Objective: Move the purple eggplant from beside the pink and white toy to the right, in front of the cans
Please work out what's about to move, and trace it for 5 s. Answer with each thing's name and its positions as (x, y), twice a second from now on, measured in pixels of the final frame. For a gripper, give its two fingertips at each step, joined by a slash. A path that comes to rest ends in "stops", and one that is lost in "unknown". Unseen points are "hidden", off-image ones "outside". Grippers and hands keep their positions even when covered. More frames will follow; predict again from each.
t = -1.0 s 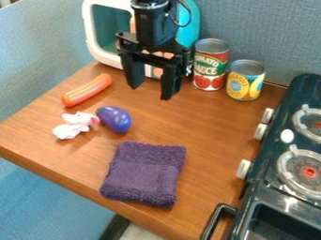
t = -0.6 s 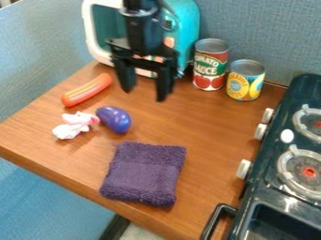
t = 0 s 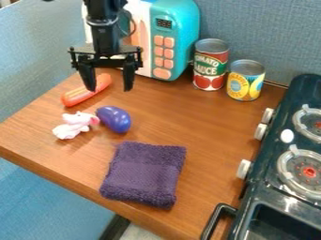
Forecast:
purple eggplant: (114, 119) (114, 119) (114, 119) (113, 118) (123, 115) (195, 99) (217, 114) (212, 128) (211, 132) stops
black robot gripper: (92, 91)/(127, 91) (95, 104)/(130, 101) (92, 115)/(126, 110) (96, 129)/(129, 124) (107, 127)/(137, 126) (180, 109)/(210, 114) (201, 123)/(231, 130) (196, 137)/(226, 145) (195, 142)/(225, 149) (193, 118)/(226, 126) (152, 99)/(186, 107)

